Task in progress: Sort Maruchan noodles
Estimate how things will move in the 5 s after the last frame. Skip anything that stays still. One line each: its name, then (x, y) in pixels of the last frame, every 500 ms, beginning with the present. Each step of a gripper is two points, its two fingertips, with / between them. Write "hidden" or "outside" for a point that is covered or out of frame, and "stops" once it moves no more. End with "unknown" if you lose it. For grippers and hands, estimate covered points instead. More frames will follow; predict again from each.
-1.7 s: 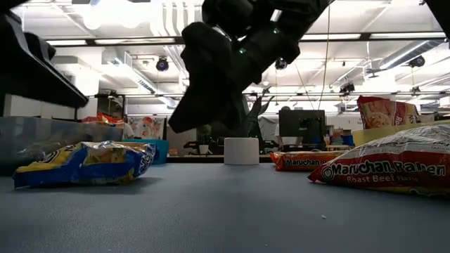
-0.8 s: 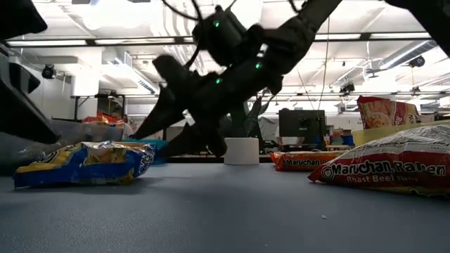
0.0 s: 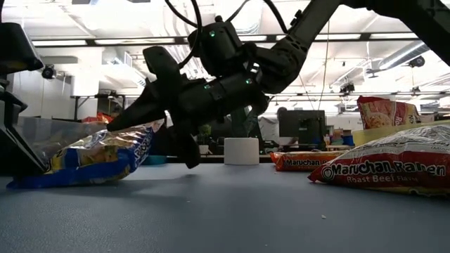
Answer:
blue ramen packet: (88, 157) (88, 154) (88, 152) (96, 123) (103, 86) (77, 82) (57, 110) (55, 120) (46, 119) (40, 116) (34, 114)
robot's left gripper: (40, 176)/(38, 178) (43, 174)/(41, 176) (44, 173)/(42, 174) (78, 26)/(76, 25) outside outside stops
robot's right gripper: (112, 127)/(124, 147) (98, 125)/(110, 146) (100, 128)/(108, 141) (111, 96)/(116, 107) (115, 64)/(122, 73) (92, 63)/(101, 70) (74, 99)/(85, 104) (61, 97)/(82, 105) (57, 86)/(68, 90) (51, 85)/(54, 86) (41, 89)/(46, 91)

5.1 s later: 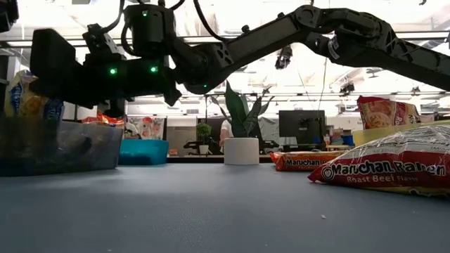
blue ramen packet: (32, 114) (27, 116) (11, 117) stops
robot's left gripper: outside outside outside outside outside (118, 29)/(119, 28) (93, 68)/(91, 67) (86, 105)/(83, 105) (80, 130)/(71, 130) (80, 137)/(72, 137) (73, 140)/(73, 140)
robot's right gripper: (40, 82)/(43, 84) (40, 81)/(43, 83) (17, 89)/(36, 96) (64, 77)/(77, 83) (111, 91)/(116, 98) (190, 47)/(189, 55) (237, 41)/(235, 47) (236, 51)/(235, 57) (239, 56)/(237, 62) stops

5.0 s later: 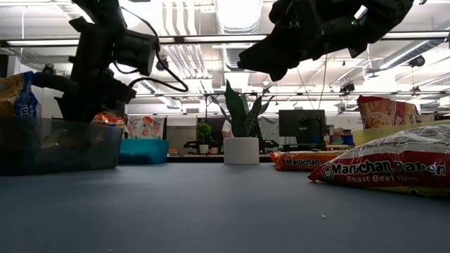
blue ramen packet: (11, 116) (8, 116) (8, 116) (5, 118) (3, 119) (7, 122) (14, 127) (14, 128) (9, 127) (4, 126) (6, 126)
blue ramen packet: (56, 150) (56, 150) (56, 150) (58, 150) (58, 150) (58, 144) (58, 137) (53, 132) (45, 130) (37, 128) (48, 130)
robot's left gripper: (73, 140)/(73, 140) (57, 117)/(57, 117) (75, 118)/(71, 118) (78, 138)/(61, 139) (65, 146)/(61, 146) (73, 128)/(73, 128) (64, 114)/(64, 114) (43, 111)/(38, 111) (32, 112)/(25, 112) (26, 107)/(11, 107) (27, 78)/(9, 74)

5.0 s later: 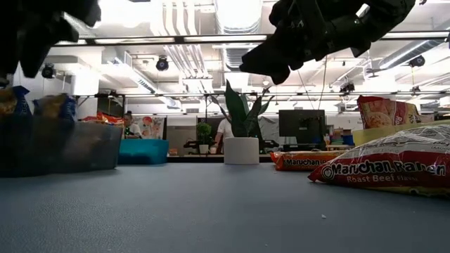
blue ramen packet: (48, 130) (67, 138) stops
orange chicken ramen packet: (311, 161) (311, 161) (311, 161) (310, 161) (303, 161) (285, 163) (267, 164) (258, 163) (255, 161) (252, 160) (249, 154)
robot's left gripper: (27, 78)/(9, 74) (58, 25)/(37, 12) (82, 8)/(70, 0) (84, 15)/(72, 10) (94, 4)/(87, 2) outside (124, 28)/(122, 26) (196, 91)/(195, 93) (241, 148)/(241, 148) (229, 168)/(229, 168) (223, 175)/(223, 175)
robot's right gripper: (242, 60)/(240, 67) (242, 58)/(242, 70) (286, 105)/(292, 110) (316, 162)/(318, 156) (313, 158)/(313, 157) (220, 133)/(220, 133) (227, 111)/(227, 111) (276, 121)/(276, 121) (289, 125)/(290, 126) (268, 129)/(276, 140) (252, 133)/(263, 153)

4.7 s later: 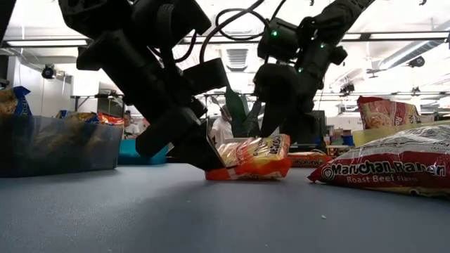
orange chicken ramen packet: (250, 159) (249, 151) (247, 143) (245, 135) (241, 128) (237, 125) (236, 125) (216, 113) (165, 84) (136, 105) (125, 128)
robot's left gripper: (220, 176)/(220, 176) (224, 174)/(224, 174) (222, 151)/(222, 151) (204, 63)/(204, 62) (192, 67)/(192, 55) (219, 97)/(225, 89) (222, 97)/(225, 94) (219, 89)/(222, 87) (159, 63)/(164, 63) (132, 85)/(138, 86) (121, 109)/(128, 109)
robot's right gripper: (262, 137)/(274, 150) (245, 126)/(254, 146) (248, 130)/(249, 137) (248, 113)/(247, 116) (244, 107)/(243, 106) (242, 105)/(240, 104) (241, 105)/(239, 104) (244, 82)/(242, 80) (267, 14)/(269, 17) (263, 34)/(265, 35) (260, 40)/(262, 40)

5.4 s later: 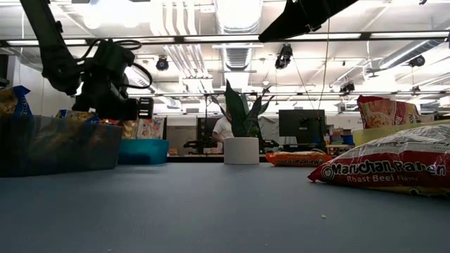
red roast beef ramen packet: (397, 162) (397, 162) (397, 162) (397, 162) (397, 162) (397, 162) (397, 163) (390, 164) (361, 164) (284, 161) (267, 163)
robot's left gripper: (121, 116)/(130, 116) (117, 111)/(128, 111) (104, 88)/(116, 88) (139, 50)/(148, 48) (140, 19)/(141, 11) (137, 15)/(136, 4) (137, 11)/outside (137, 7)/outside (137, 7)/outside (143, 22)/(142, 9) (164, 35)/(161, 22)
robot's right gripper: (260, 40)/(262, 41) (261, 44)/(263, 44) (262, 47)/(265, 49) (260, 61)/(265, 66) (277, 101)/(285, 106) (347, 87)/(335, 104) (423, 124)/(395, 129) (426, 147)/(398, 148) (381, 153)/(379, 153) (235, 108)/(234, 108) (253, 117)/(253, 117)

